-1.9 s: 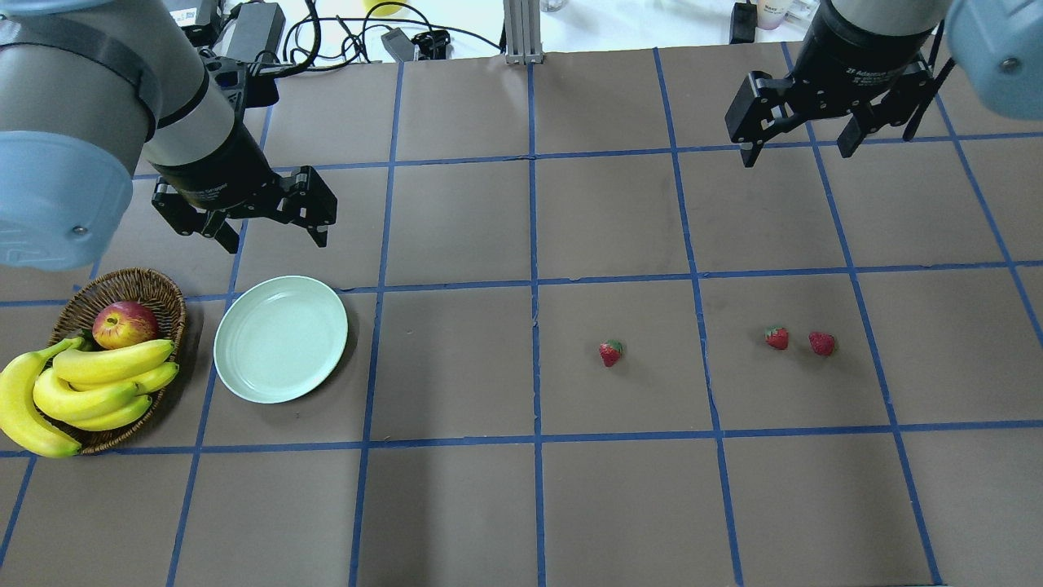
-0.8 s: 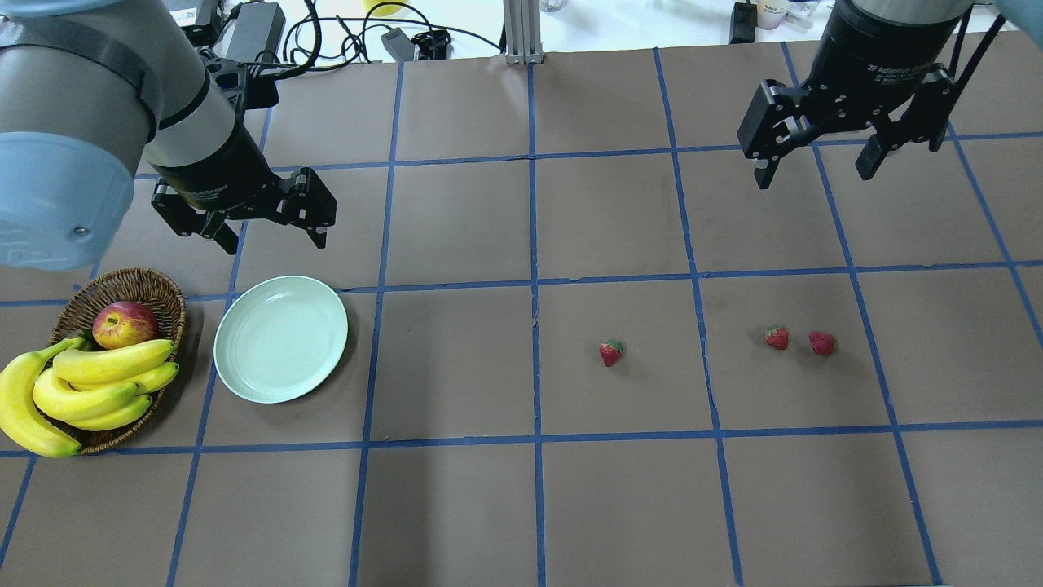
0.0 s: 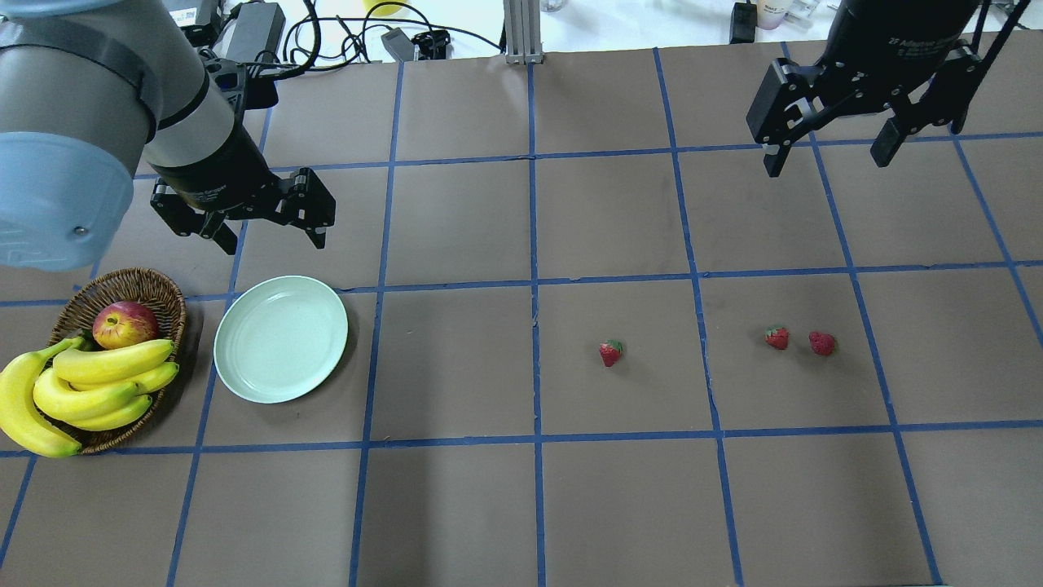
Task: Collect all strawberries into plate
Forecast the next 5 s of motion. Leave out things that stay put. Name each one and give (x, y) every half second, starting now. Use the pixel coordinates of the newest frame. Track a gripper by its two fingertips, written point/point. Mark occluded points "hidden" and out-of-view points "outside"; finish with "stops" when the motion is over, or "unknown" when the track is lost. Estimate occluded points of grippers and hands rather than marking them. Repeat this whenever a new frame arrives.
robot's right gripper: (772, 171)/(871, 162) (773, 167)/(873, 158) (775, 167)/(876, 158) (774, 172)/(874, 163) (773, 174)/(872, 165) (773, 173)/(872, 164) (772, 172)/(871, 163) (771, 170)/(869, 161) (724, 182)/(813, 179) (602, 224)/(673, 227) (578, 306)/(639, 308)

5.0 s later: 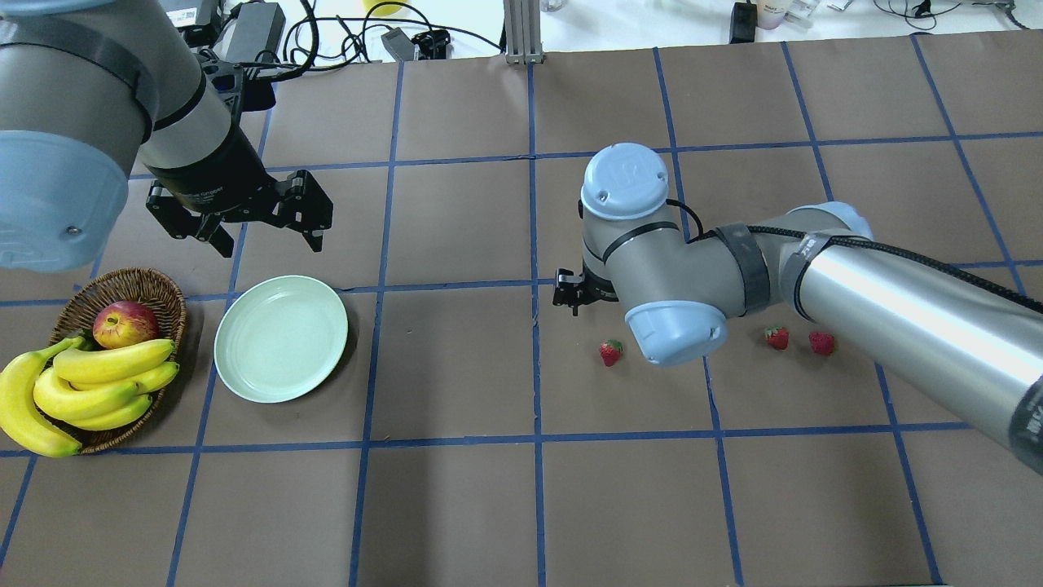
red strawberry: (611, 352) (611, 352) (610, 352) (608, 352) (595, 342) (532, 315) (445, 354) hidden hidden (455, 357) (455, 357)
robot's right gripper: (578, 309)/(639, 311) (581, 331)/(640, 337) (588, 351)/(639, 357) (590, 346)/(625, 349) (594, 335)/(615, 337) (517, 305)/(539, 308) (436, 346)/(458, 347) (440, 359)/(461, 360) (434, 352)/(469, 354) (483, 294)/(545, 299) (614, 254)/(679, 249)

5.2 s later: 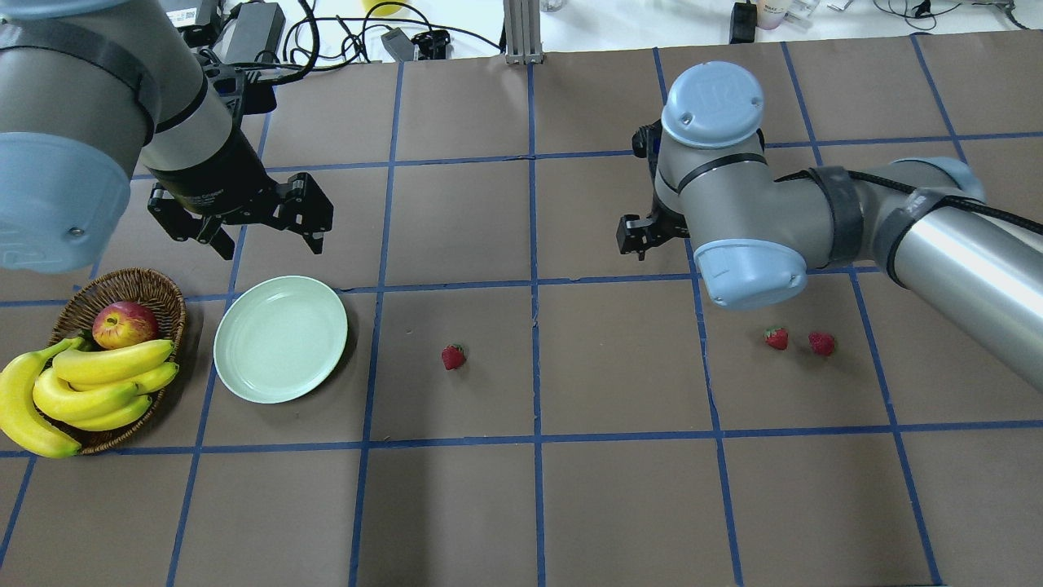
red strawberry: (776, 338) (776, 338) (776, 338) hidden hidden hidden (697, 290) (558, 310) (507, 335) (496, 341) (498, 342)
robot's right gripper: (644, 253)/(707, 241) (727, 276)/(776, 245) (768, 317)/(807, 285) (762, 348)/(797, 319) (762, 353)/(786, 332) (765, 334)/(780, 323) (685, 293)/(704, 287) (549, 311)/(569, 311) (495, 333)/(516, 335) (485, 341)/(510, 345) (499, 315)/(561, 319)

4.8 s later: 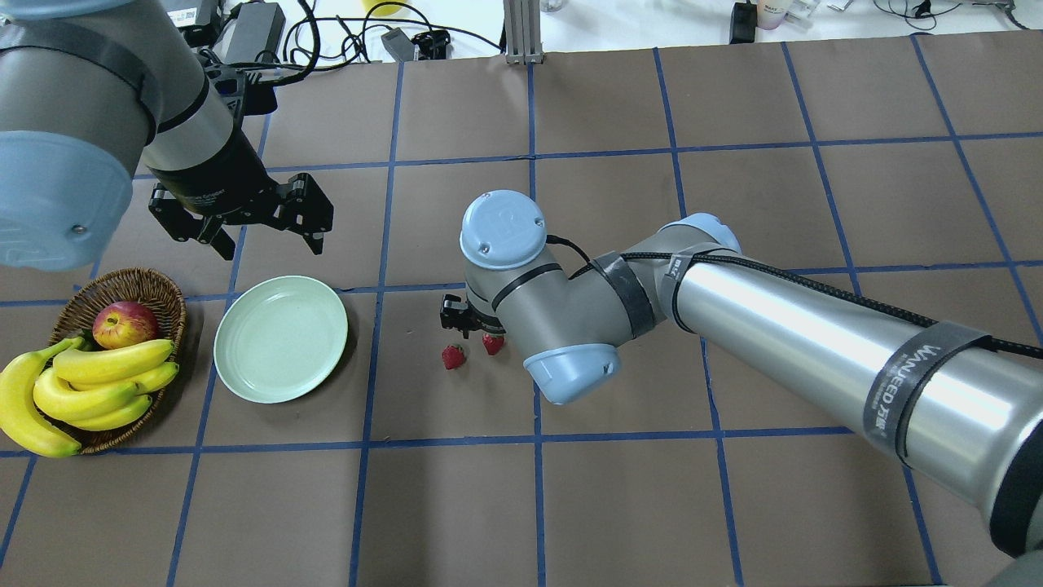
red strawberry: hidden (821, 344) (821, 344) (821, 344) (821, 344) hidden hidden (824, 342) (789, 327) (702, 295) hidden
robot's right gripper: (472, 332)/(524, 339) (584, 292)/(648, 294) (714, 290)/(776, 292) (790, 324)/(846, 308) (814, 348)/(867, 326) (805, 357)/(856, 336) (803, 350)/(847, 332) (809, 348)/(836, 337) (805, 333)/(824, 327) (689, 296)/(711, 293) (520, 298)/(542, 298)

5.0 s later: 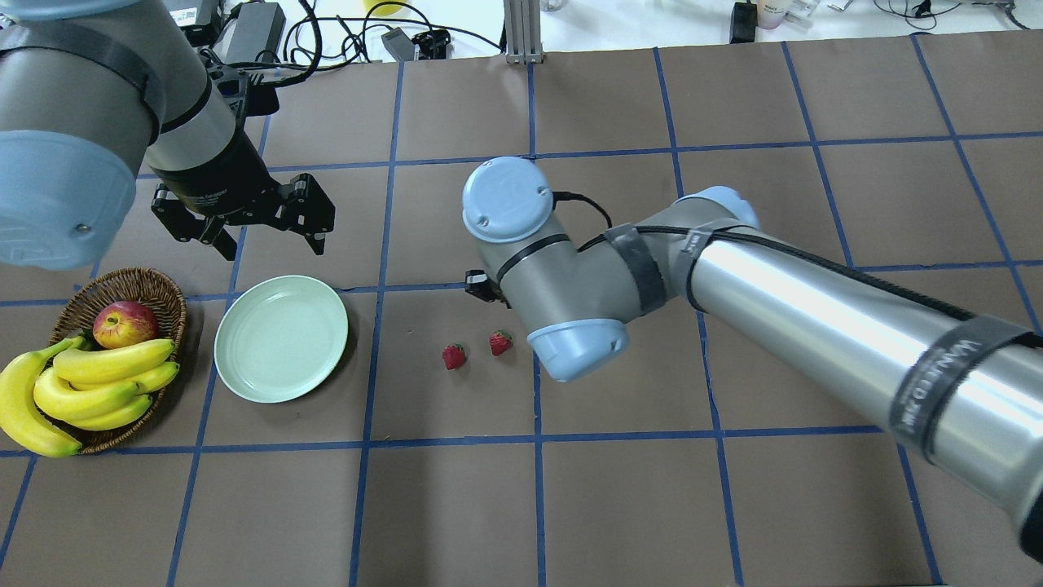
robot's left gripper: (237, 254)/(318, 248) (237, 254)/(318, 248) (237, 254)/(317, 248) (237, 254)/(317, 248) (238, 256)/(318, 250) (248, 259)/(326, 252) (311, 246)/(380, 239) (369, 270)/(430, 266) (394, 288)/(452, 286) (402, 293)/(458, 292) (413, 296)/(465, 294)
robot's right gripper: (513, 301)/(535, 301) (458, 299)/(479, 302) (461, 309)/(484, 314) (457, 283)/(514, 292) (600, 197)/(670, 200) (701, 130)/(781, 132) (707, 126)/(794, 121) (728, 135)/(817, 127) (737, 124)/(826, 117) (738, 119)/(827, 111) (739, 115)/(827, 107)

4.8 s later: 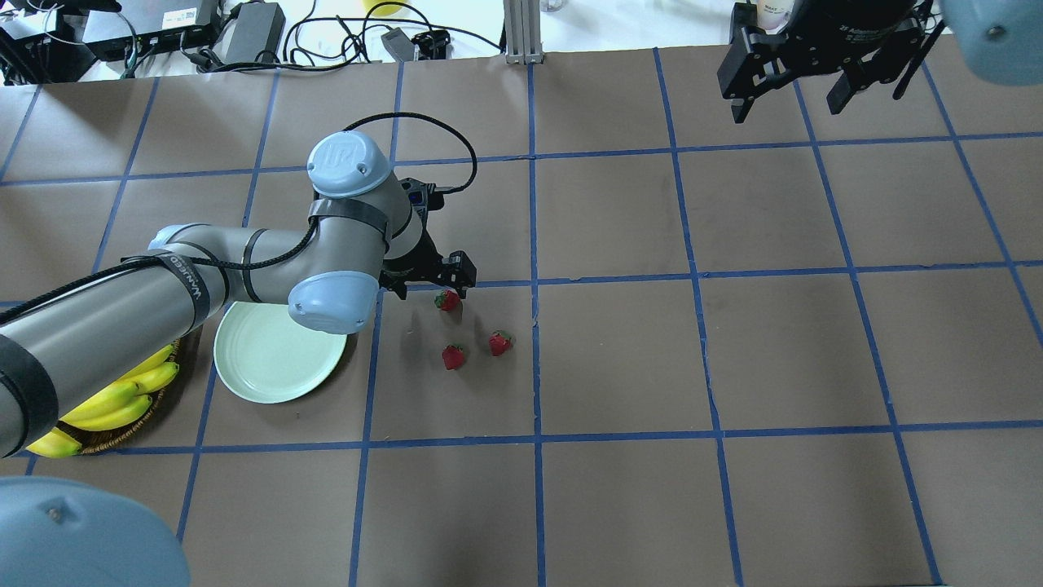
red strawberry: (448, 302) (446, 302) (439, 298) (378, 267) (291, 283) (251, 314) (256, 330) (285, 364) (289, 370) stops
robot's left gripper: (406, 294)/(461, 292) (418, 298)/(466, 296) (432, 295)/(451, 294) (375, 263)/(396, 262) (270, 278)/(292, 277) (241, 320)/(261, 317) (234, 323)/(262, 320) (238, 295)/(296, 292) (325, 293)/(384, 294) (393, 315)/(453, 316) (412, 345)/(469, 345)

